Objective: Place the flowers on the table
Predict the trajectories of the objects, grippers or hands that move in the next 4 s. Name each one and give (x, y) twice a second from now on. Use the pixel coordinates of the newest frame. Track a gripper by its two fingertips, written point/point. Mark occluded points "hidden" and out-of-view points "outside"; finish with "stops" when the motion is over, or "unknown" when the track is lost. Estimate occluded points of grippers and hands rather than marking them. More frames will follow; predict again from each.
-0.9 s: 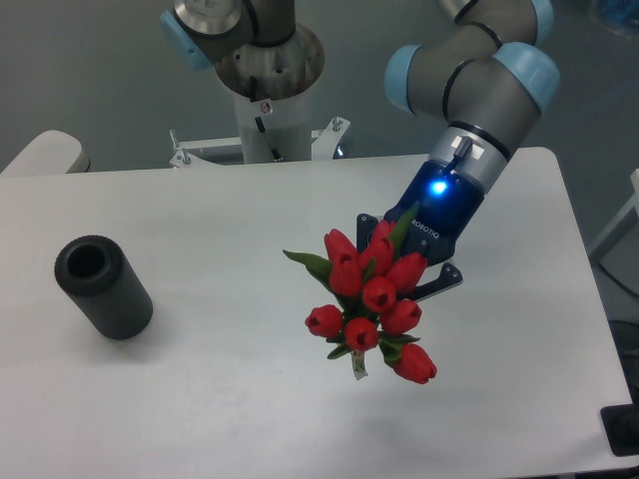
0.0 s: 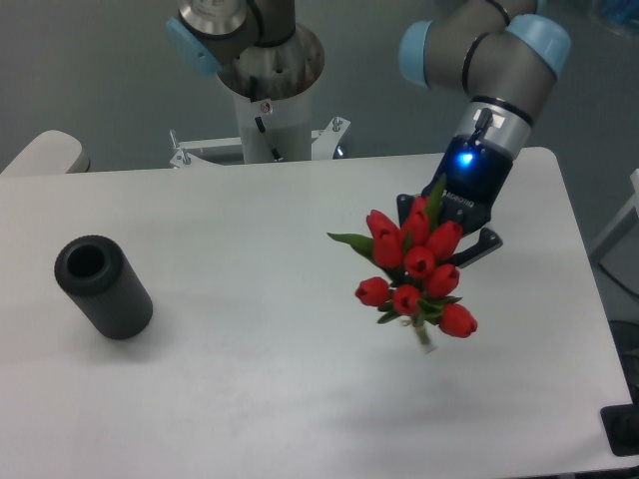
red tulip bouquet: (414, 269) (424, 268) (434, 261) (434, 238) (410, 234) (394, 239) (391, 243) stops
gripper: (424, 287)/(411, 281) (451, 281)/(439, 276) (457, 260)/(448, 253) (460, 229)/(455, 221) (429, 225)/(424, 218) (405, 234)/(400, 225) (433, 253)/(410, 214) (446, 278)/(418, 239) (432, 311)/(397, 271)

